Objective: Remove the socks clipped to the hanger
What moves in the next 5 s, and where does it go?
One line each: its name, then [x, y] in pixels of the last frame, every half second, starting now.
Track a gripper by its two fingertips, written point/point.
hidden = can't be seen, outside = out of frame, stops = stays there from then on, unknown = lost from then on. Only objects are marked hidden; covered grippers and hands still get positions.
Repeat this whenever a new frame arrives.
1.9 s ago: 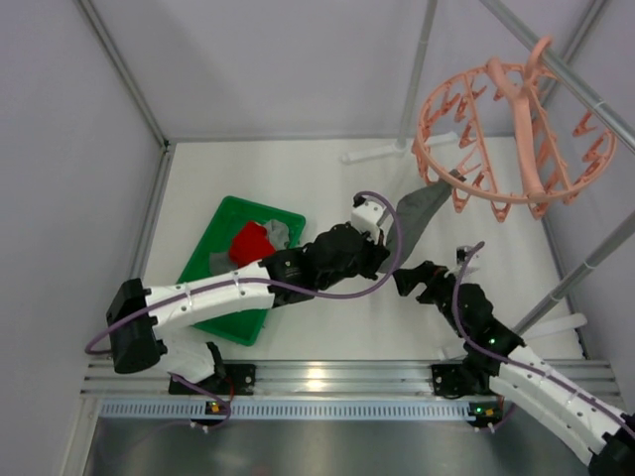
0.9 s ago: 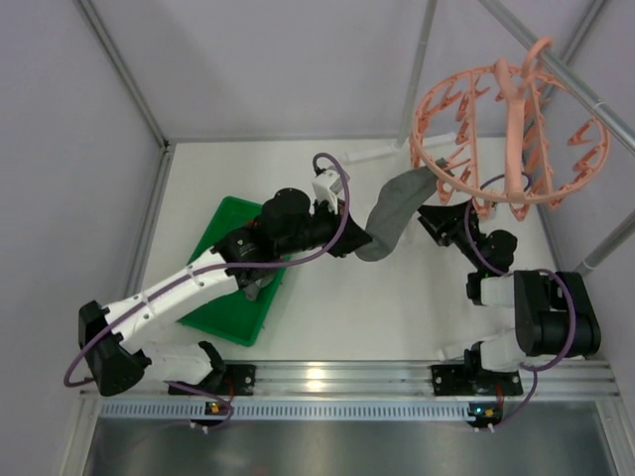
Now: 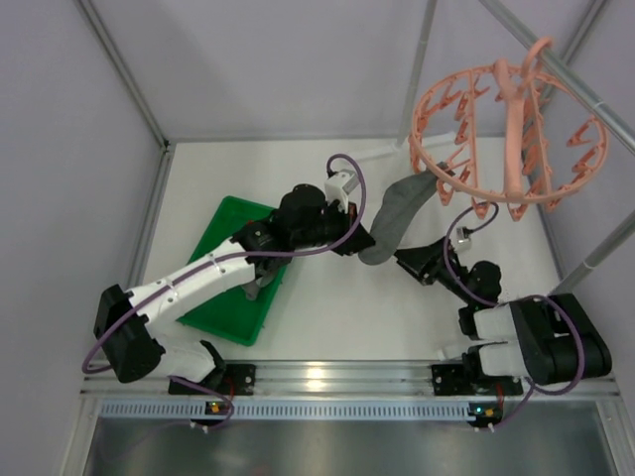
grey sock: [401, 209] [414, 224] [423, 227] [432, 228] [455, 235] [464, 238] [473, 242] [476, 244] [477, 247] [481, 248] [484, 249]
pink round clip hanger: [508, 136] [521, 147] [517, 138] [522, 141] [522, 144] [521, 141] [523, 141] [523, 142] [526, 142] [538, 140] [551, 137]
robot's left gripper: [374, 241]/[374, 241] [386, 247]/[386, 247] [397, 257]/[397, 257] [409, 266]/[409, 266] [413, 261]/[428, 277] [425, 217]/[438, 232] [422, 200]/[430, 210] [437, 220]/[441, 225] [456, 154]/[465, 166] [468, 161]/[479, 176] [473, 167]/[486, 184]
robot's right gripper: [394, 250]/[398, 258] [403, 266]/[413, 252] [399, 268]/[413, 259] [404, 270]/[406, 268] [431, 278]/[431, 278] [449, 279]/[450, 279] [460, 287]/[460, 287] [470, 290]/[470, 290] [473, 292]/[474, 292] [474, 298]/[474, 297] [475, 300]/[475, 300]

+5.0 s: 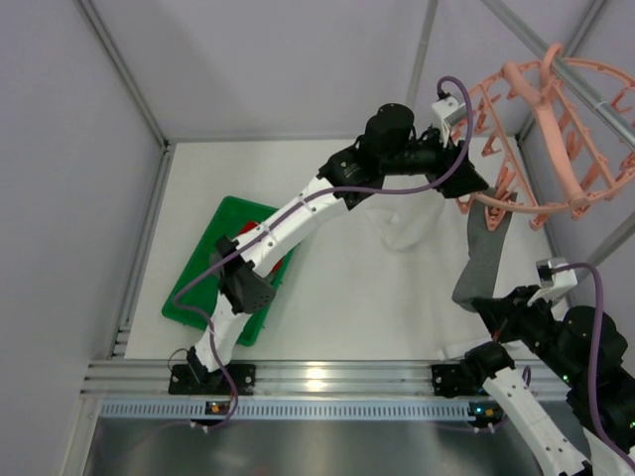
grey sock: [484, 249] [481, 248] [485, 251] [488, 254] [489, 256] [489, 255] [486, 265] [483, 288] [479, 312] [478, 320] [472, 320]
pink round clip hanger: [552, 137] [540, 140] [546, 139] [548, 138] [546, 141] [545, 140] [542, 140] [537, 142] [532, 144] [534, 145] [538, 146]
robot's left gripper: [472, 168]/[486, 184] [482, 162]/[497, 180] [487, 163]/[503, 183] [503, 169]/[519, 190] [506, 165]/[518, 180] [507, 168]/[517, 181] [511, 175]/[511, 175] [509, 175]/[514, 180] [485, 159]/[511, 183] [472, 137]/[503, 160] [424, 135]/[457, 161]
robot's right gripper: [475, 300]/[475, 300] [473, 300]/[474, 299] [476, 299]/[477, 299] [478, 300]/[479, 300] [479, 301]/[480, 301] [482, 303]/[482, 303] [484, 303]/[484, 303] [484, 306]/[484, 305] [484, 307]/[485, 307] [487, 310]/[488, 310] [472, 312]/[472, 311]

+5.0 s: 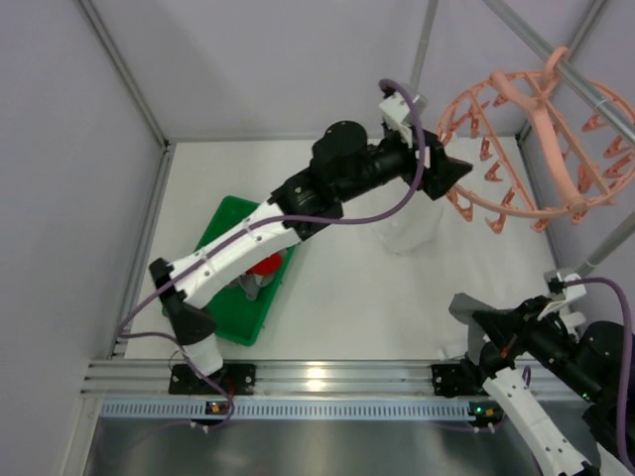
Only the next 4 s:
grey sock: [474, 321] [438, 300] [402, 278] [381, 288] [369, 295] [339, 273] [276, 244] [226, 255] [243, 264]
pink round clip hanger: [538, 146] [534, 146] [531, 147] [526, 146] stops
robot's left gripper: [436, 136]/[468, 162] [253, 178]/[297, 181] [318, 231]/[346, 257] [340, 264]/[348, 306] [348, 269]/[355, 310] [351, 285]/[351, 285] [261, 221]/[261, 221] [213, 248]/[241, 235] [265, 253]/[286, 234]
robot's right gripper: [475, 312]/[476, 312] [430, 272]/[430, 272] [398, 264]/[398, 263] [366, 283]/[366, 283] [356, 289]/[357, 289] [355, 291]/[360, 285] [369, 284]/[392, 267] [367, 295]/[392, 281] [377, 293]/[409, 291]

